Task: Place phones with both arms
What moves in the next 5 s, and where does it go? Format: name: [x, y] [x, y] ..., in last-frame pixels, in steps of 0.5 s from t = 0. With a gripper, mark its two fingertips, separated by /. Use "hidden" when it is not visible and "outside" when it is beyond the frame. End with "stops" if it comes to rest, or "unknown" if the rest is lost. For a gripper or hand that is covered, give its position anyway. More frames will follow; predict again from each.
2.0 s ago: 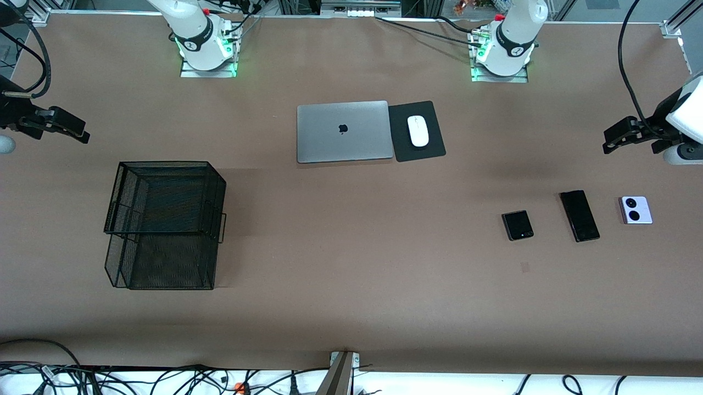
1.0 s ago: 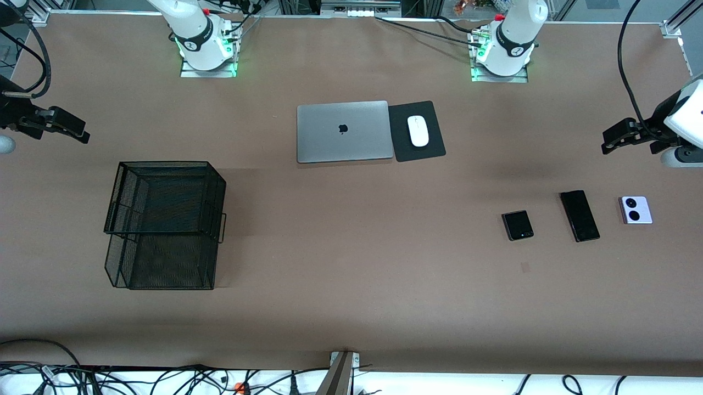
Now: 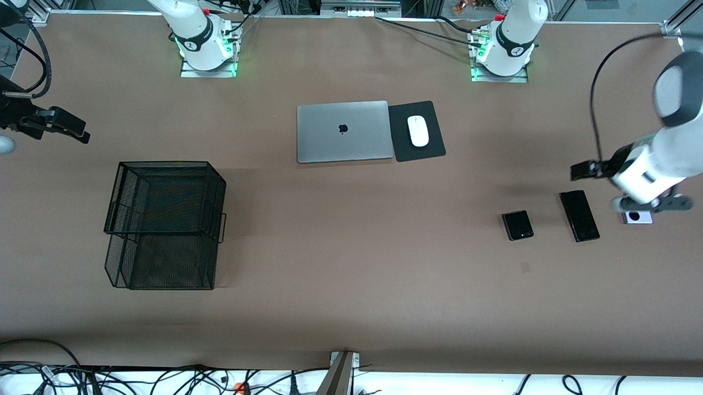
small black folded phone: [517, 225] [517, 225] [517, 225] [517, 225] [517, 225] [517, 225] [522, 228] [517, 231] [478, 223] hidden hidden
robot's left gripper: [573, 175]/[612, 175] [539, 211]/[572, 210] [509, 225]/[538, 221] [504, 227]/[532, 223] [501, 225]/[527, 222] [503, 226]/[525, 223] [504, 230]/[526, 227] [516, 232]/[543, 231] [456, 214]/[485, 220] [367, 205]/[393, 213] [334, 187]/[355, 197]

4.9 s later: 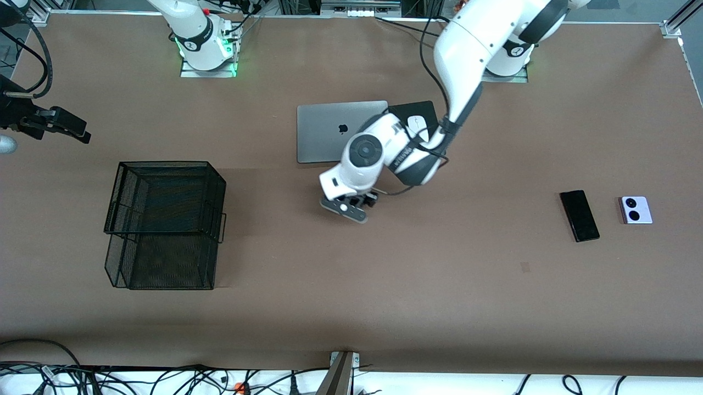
robot's left gripper: [337, 192]/[359, 201] [325, 187]/[347, 194] [326, 194]/[353, 201] [365, 187]/[399, 191] [462, 187]/[503, 190] [559, 136]/[606, 144] [597, 145]/[642, 149] stops
robot's right gripper: [44, 136]/[87, 140] [44, 136]/[87, 140] [45, 136]/[87, 140] [48, 137]/[90, 140] [134, 142]/[174, 148] [275, 148]/[309, 158] [316, 161]/[347, 172] [324, 183]/[351, 194] [322, 188]/[348, 198] [323, 191]/[347, 199] [325, 193]/[347, 200]

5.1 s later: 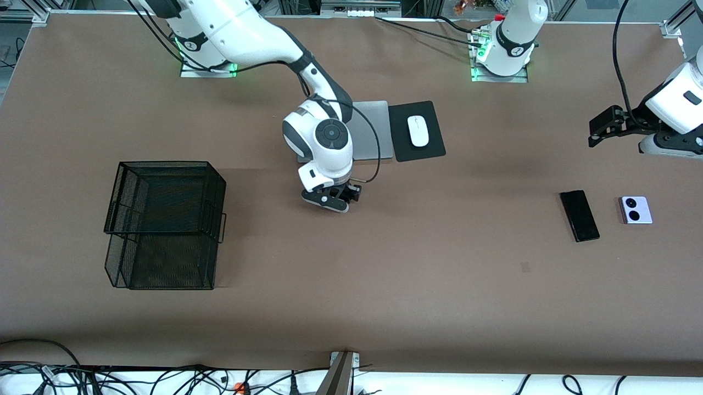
small black folded phone: [337, 194] [317, 173] [227, 180] [134, 189] [132, 196] [138, 199] stops
robot's right gripper: [325, 193]/[347, 201] [298, 173]/[326, 181] [195, 182]/[226, 185] [111, 188]/[141, 186] [118, 195]/[145, 193] [122, 198]/[153, 197] [114, 205]/[147, 203] [113, 202]/[149, 198] [128, 199]/[166, 194] [121, 185]/[160, 182] [99, 168]/[140, 166]

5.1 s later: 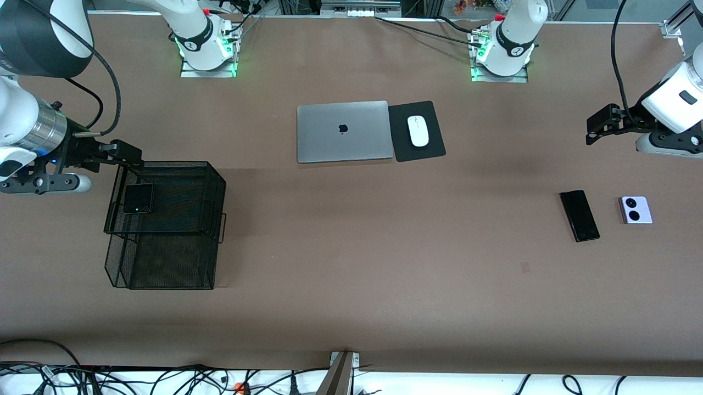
robot's left gripper: [589, 141]/[635, 146] [589, 141]/[635, 146] [599, 153]/[644, 155] [584, 202]/[617, 200] [581, 213]/[609, 209] [566, 215]/[592, 210] [565, 215]/[587, 212] [564, 209]/[587, 209] [483, 200]/[507, 210] [394, 205]/[419, 210] [366, 204]/[389, 205]

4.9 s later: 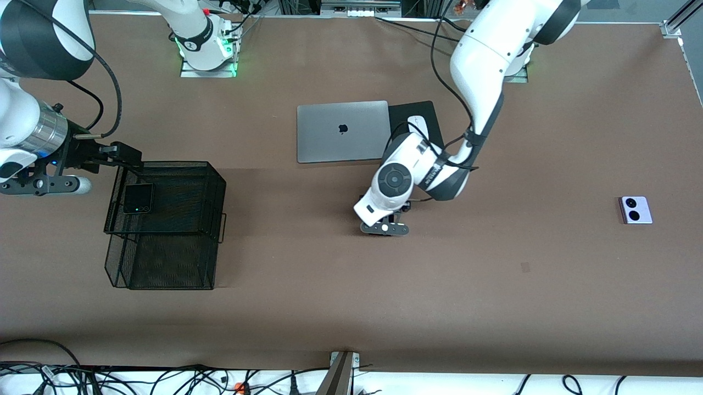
long black smartphone: hidden [377, 208] [377, 208] [377, 208] [377, 208] [377, 208] [377, 208] [377, 208] [376, 208] [368, 205] [331, 197]
robot's left gripper: [369, 206]/[393, 208] [360, 207]/[388, 207] [419, 213]/[452, 208] [525, 205]/[565, 204] [591, 157]/[637, 159] [576, 147]/[620, 151] [576, 141]/[620, 145] [569, 139]/[612, 144] [569, 136]/[612, 141] [572, 136]/[615, 141] [622, 163]/[664, 160]
robot's right gripper: [99, 169]/[140, 168] [102, 170]/[143, 168] [126, 177]/[166, 178] [252, 186]/[289, 190] [348, 180]/[380, 184] [366, 189]/[395, 191] [363, 197]/[391, 199] [362, 198]/[389, 200] [365, 199]/[387, 201] [356, 198]/[380, 201] [321, 178]/[350, 182]

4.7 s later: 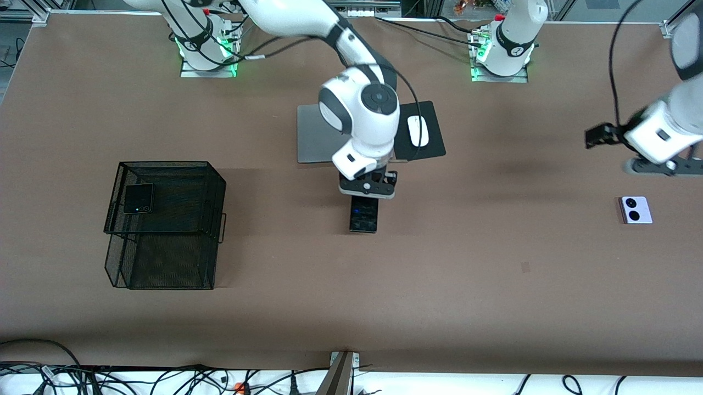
long black smartphone: [365, 204] [303, 192] [201, 187] [186, 189] [177, 194] stops
robot's left gripper: [588, 144]/[630, 145] [631, 170]/[673, 166] [632, 188]/[668, 185] [647, 201]/[679, 198] [622, 216]/[651, 214] [625, 215]/[654, 212] [624, 215]/[653, 212] [624, 215]/[652, 212] [623, 215]/[651, 212] stops
robot's right gripper: [352, 192]/[378, 195] [282, 178]/[312, 181] [180, 173]/[210, 172] [161, 177]/[188, 176] [157, 183]/[184, 183] [164, 185]/[190, 186] [163, 185]/[194, 185] [149, 179]/[184, 178] [98, 159]/[137, 160] [87, 157]/[127, 160] [87, 158]/[128, 161]

